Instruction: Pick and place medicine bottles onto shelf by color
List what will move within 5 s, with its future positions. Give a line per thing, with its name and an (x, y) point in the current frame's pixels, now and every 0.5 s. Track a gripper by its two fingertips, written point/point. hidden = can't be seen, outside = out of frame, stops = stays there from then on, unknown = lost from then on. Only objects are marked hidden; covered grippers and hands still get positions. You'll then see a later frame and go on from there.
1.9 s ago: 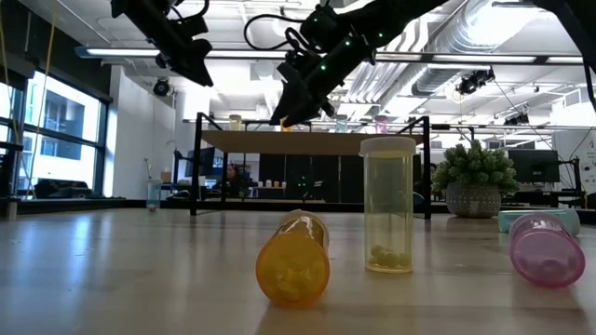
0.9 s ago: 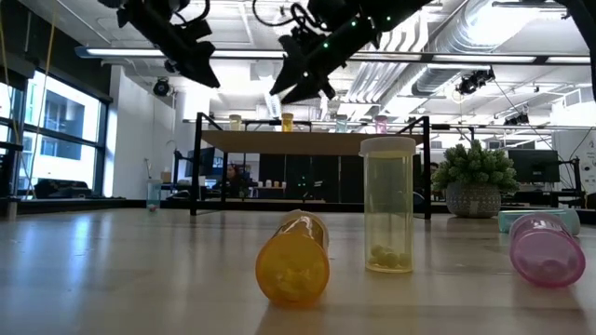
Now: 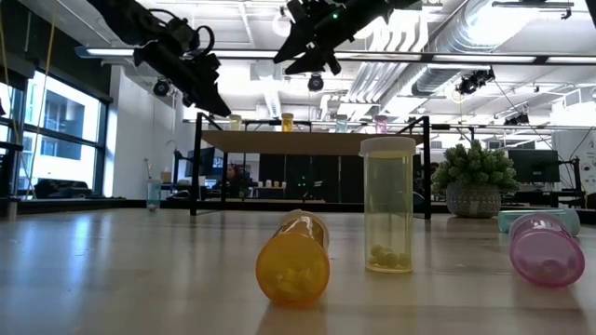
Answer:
robot's left gripper: (227, 114)/(230, 113) (229, 115)/(232, 114) (231, 124)/(235, 124) (235, 123)/(238, 122) (231, 126)/(234, 126) (231, 129)/(233, 128) (227, 126)/(229, 126) (212, 98)/(216, 97) (216, 63)/(218, 56) (229, 43)/(228, 31) (227, 24)/(225, 6)
robot's right gripper: (274, 61)/(284, 72) (273, 60)/(283, 71) (272, 60)/(283, 71) (272, 60)/(282, 71) (272, 60)/(283, 71) (272, 60)/(283, 71) (272, 60)/(283, 71) (276, 58)/(286, 69) (300, 46)/(309, 59) (340, 48)/(340, 67) (370, 13)/(356, 40)

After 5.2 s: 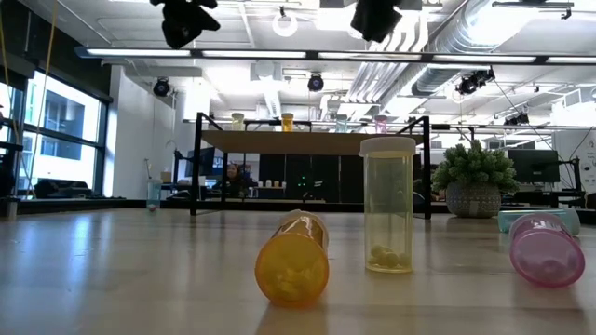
yellow pill bottle: (388, 205) (388, 205) (388, 205) (388, 205) (388, 205) (388, 205) (388, 205) (388, 205) (379, 204) (357, 197) (297, 163)
robot's left gripper: (216, 27)/(214, 9) (205, 21)/(200, 1) (191, 18)/outside (217, 10)/outside (220, 10)/outside (221, 16)/outside (221, 17)/(219, 0) (220, 17)/(218, 1) (220, 17)/(218, 1) (209, 28)/(206, 13) (179, 44)/(173, 28)
robot's right gripper: (391, 7)/(371, 39) outside/(388, 33) (420, 24)/(408, 70) (471, 53)/(451, 99) (478, 96)/(448, 129) (470, 150)/(431, 172) (414, 196)/(385, 209) (401, 218)/(375, 223) (393, 216)/(376, 221) (375, 215)/(368, 221) (281, 158)/(285, 171)

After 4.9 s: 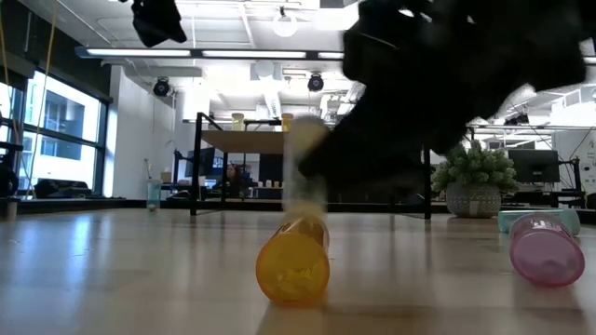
yellow pill bottle: (305, 171) (263, 130) (228, 94) (232, 95) (257, 92) (259, 77) (255, 60) (252, 45) stops
robot's left gripper: (182, 40)/(177, 23) (168, 57)/(152, 40) (178, 69)/(161, 54) (192, 99)/(182, 82) (204, 90)/(201, 75) (224, 51)/(220, 34) (246, 32)/(243, 12) (256, 40)/(253, 21) (258, 39)/(255, 21) (254, 43)/(253, 33) (254, 42)/(253, 33)
robot's right gripper: (305, 171)/(307, 184) (234, 125)/(241, 135) (225, 91)/(232, 101) (232, 98)/(237, 106) (260, 101)/(263, 108) (268, 74)/(272, 82) (255, 50)/(258, 58) (251, 45)/(254, 53) stops

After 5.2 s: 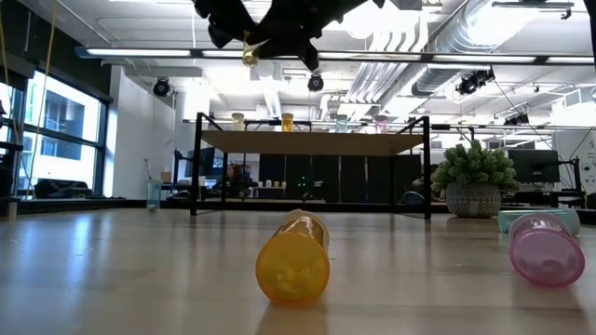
yellow pill bottle: (251, 45) (250, 51) (239, 54) (227, 63) (229, 87) (230, 110) (231, 120) stops
robot's left gripper: (255, 42)/(253, 33) (253, 49)/(252, 41) (244, 41)/(245, 35) (225, 66)/(229, 62) (229, 100)/(232, 98) (232, 110)/(235, 109) (230, 112)/(234, 112) (232, 115)/(235, 114) (232, 116)/(236, 115) (231, 118)/(236, 117) (234, 100)/(240, 98)
robot's right gripper: (248, 41)/(253, 52) (258, 27)/(266, 48) (278, 16)/(285, 36) (287, 9)/(294, 26) (289, 15)/(298, 31) stops

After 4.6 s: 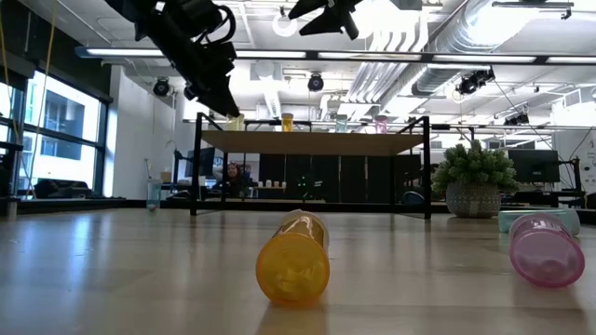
robot's left gripper: (231, 117)/(237, 115) (235, 94)/(242, 93) (228, 67)/(234, 64) (198, 24)/(203, 15) (178, 48)/(183, 35) (177, 39)/(177, 20) (173, 11)/outside (167, 8)/outside (165, 15)/outside (166, 16)/outside (173, 30)/(164, 6)
robot's right gripper: (290, 18)/(299, 33) (290, 18)/(299, 33) (291, 22)/(301, 37) (289, 15)/(298, 32) (293, 12)/(302, 31) (311, 12)/(323, 35) (340, 34)/(365, 55) (408, 47)/(437, 61) (500, 42)/(526, 49) outside outside

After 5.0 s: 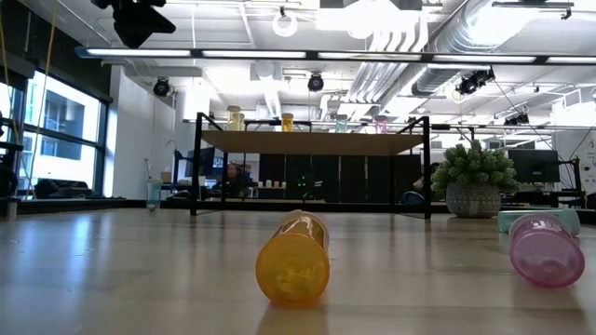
orange pill bottle: (294, 260) (294, 260) (294, 260) (294, 260) (294, 260) (333, 258) (366, 256) (275, 172) (186, 71) hidden hidden
robot's left gripper: (173, 30)/(164, 6) (167, 30)/(156, 3) (161, 37)/(148, 12) (161, 37)/(148, 12) (161, 37)/(148, 12) (161, 37)/(148, 12) (161, 37)/(148, 12) (161, 37)/(148, 12) (162, 37)/(148, 13) outside outside
robot's right gripper: outside outside outside/(320, 22) (259, 103)/(343, 155) (274, 195)/(358, 231) (314, 251)/(404, 280) (366, 268)/(403, 278) (239, 168)/(264, 181) (186, 18)/(203, 32) outside outside

